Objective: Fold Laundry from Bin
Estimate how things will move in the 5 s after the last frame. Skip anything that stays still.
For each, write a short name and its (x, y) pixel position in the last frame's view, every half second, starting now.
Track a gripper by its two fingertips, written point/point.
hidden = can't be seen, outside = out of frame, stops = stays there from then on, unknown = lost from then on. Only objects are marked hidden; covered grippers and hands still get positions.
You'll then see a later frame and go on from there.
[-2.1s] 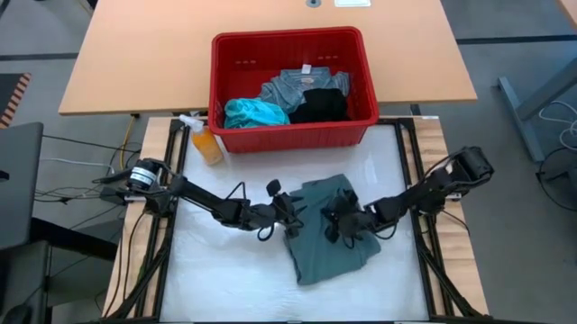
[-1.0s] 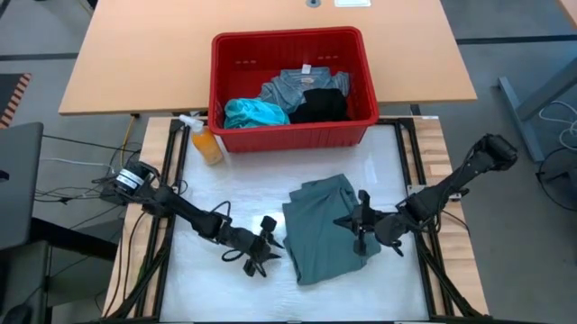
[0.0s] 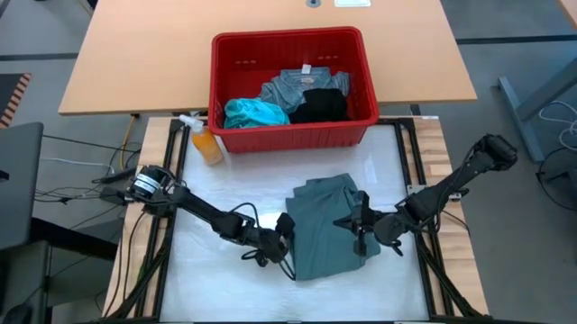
robot's left gripper: (295, 238)/(289, 247) (295, 238)/(293, 241) (295, 239)/(295, 239) (295, 241)/(295, 241) (294, 246)/(294, 246) (288, 252)/(288, 252) stops
robot's right gripper: (334, 224)/(334, 223) (326, 230)/(326, 229) (326, 231)/(326, 230) (329, 235)/(329, 234) (322, 227)/(323, 224) (331, 199)/(336, 194) (331, 202)/(341, 194) stops

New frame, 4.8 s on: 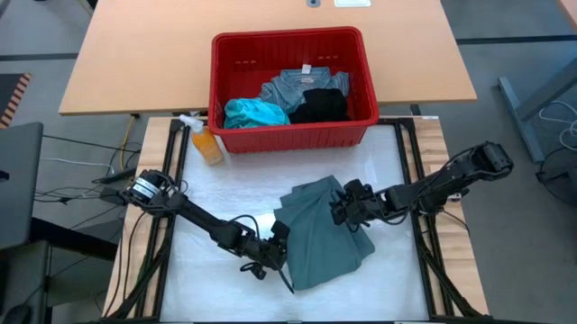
gray-green shirt: (323, 233) (323, 233) (322, 234) (320, 235) (315, 234) (312, 234) (313, 239) stops
robot's left gripper: (287, 254)/(287, 254) (287, 254)/(287, 254) (286, 255)/(286, 255) (284, 258)/(284, 258) (275, 248)/(275, 248) (278, 267)/(278, 267) (278, 259)/(275, 271) (274, 223)/(274, 236) (288, 211)/(288, 223) (303, 200)/(303, 212) (309, 210)/(308, 221)
robot's right gripper: (329, 204)/(339, 196) (329, 203)/(339, 196) (329, 201)/(339, 194) (331, 204)/(333, 203) (334, 205)/(334, 204) (337, 217)/(338, 216) (335, 212)/(336, 211) (334, 209)/(334, 208) (331, 211)/(331, 210) (330, 216)/(331, 214) (328, 218)/(328, 216)

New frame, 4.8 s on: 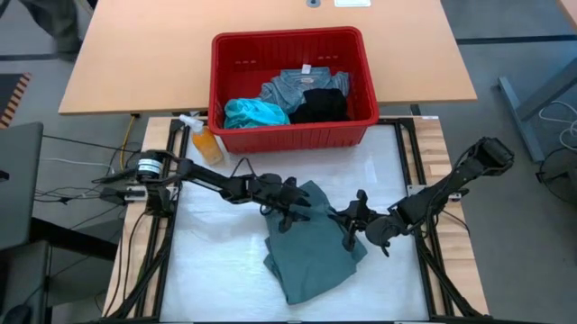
robot's left gripper: (310, 207)/(310, 219) (304, 218)/(302, 229) (306, 217)/(305, 220) (304, 224)/(304, 224) (296, 236)/(296, 236) (293, 224)/(293, 224) (291, 229)/(291, 229) (292, 227)/(292, 227) (294, 223)/(294, 223) (287, 214)/(286, 221) (278, 233)/(278, 240)
robot's right gripper: (328, 217)/(329, 215) (328, 218)/(328, 216) (327, 218)/(327, 217) (326, 216)/(327, 215) (323, 224)/(323, 223) (321, 221)/(321, 219) (319, 233)/(318, 222) (318, 231)/(318, 215) (309, 225)/(309, 216) (319, 217)/(319, 216) (321, 213)/(322, 211)

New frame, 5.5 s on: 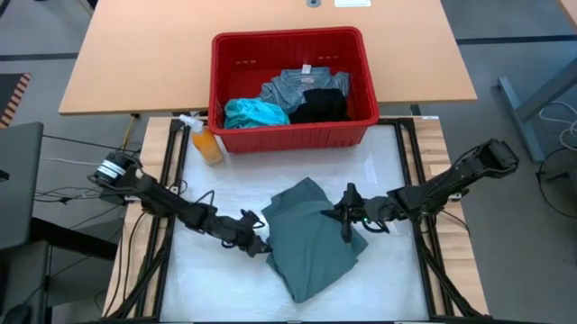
gray-green shirt: (311, 239) (311, 239) (312, 239) (313, 239) (307, 221) (319, 229) (317, 222) (316, 187) (317, 171) (315, 228) (307, 194)
robot's left gripper: (270, 247)/(272, 250) (271, 238)/(277, 243) (286, 238)/(290, 244) (295, 236)/(295, 236) (291, 216)/(291, 216) (301, 228)/(301, 228) (299, 212)/(299, 212) (299, 142)/(299, 142) (293, 176)/(293, 176) (287, 164)/(287, 164) (285, 152)/(285, 152)
robot's right gripper: (321, 212)/(321, 211) (321, 214)/(321, 213) (319, 213)/(320, 212) (320, 213)/(320, 212) (336, 197)/(336, 196) (356, 230)/(355, 228) (343, 220)/(343, 218) (335, 143)/(335, 141) (343, 179)/(342, 177) (344, 164)/(344, 162) (335, 157)/(335, 155)

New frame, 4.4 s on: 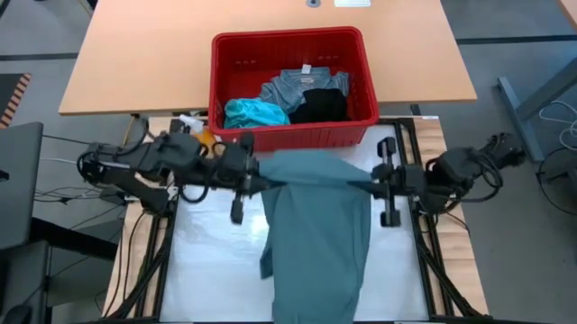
gray-green shirt: (316, 235) (309, 201) (306, 207) (306, 243) (301, 233) (300, 227) (299, 223) (298, 219) stops
robot's left gripper: (286, 175)/(286, 175) (285, 134)/(285, 134) (287, 265)/(287, 265) (289, 261)/(289, 261) (273, 220)/(273, 220) (273, 204)/(273, 205) (265, 201)/(268, 205) (246, 198)/(252, 206) (273, 197)/(277, 208) (285, 196)/(289, 206) (282, 196)/(286, 205)
robot's right gripper: (349, 178)/(349, 177) (334, 144)/(334, 142) (341, 248)/(341, 247) (330, 250)/(330, 249) (309, 202)/(309, 201) (304, 190)/(305, 189) (304, 192)/(305, 191) (304, 192)/(305, 191) (304, 192)/(305, 191) (304, 191)/(305, 190) (313, 189)/(316, 180)

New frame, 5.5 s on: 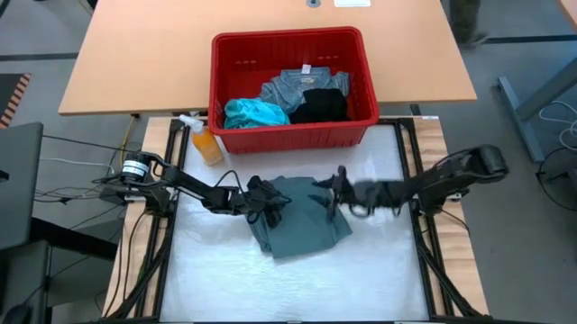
gray-green shirt: (298, 216) (298, 215) (298, 214) (297, 213) (297, 212) (320, 210) (361, 211) (369, 207) (366, 206) (355, 201) (344, 196)
robot's left gripper: (281, 193)/(286, 202) (286, 187)/(291, 196) (277, 196)/(282, 206) (268, 192)/(273, 203) (266, 197)/(270, 208) stops
robot's right gripper: (307, 195)/(312, 183) (301, 189)/(302, 188) (301, 186)/(302, 185) (283, 210)/(283, 209) (271, 212)/(271, 211) (301, 211)/(302, 211) (344, 209)/(344, 208) (339, 195)/(340, 195) (358, 227)/(358, 226) (349, 216)/(349, 215) (331, 214)/(331, 214)

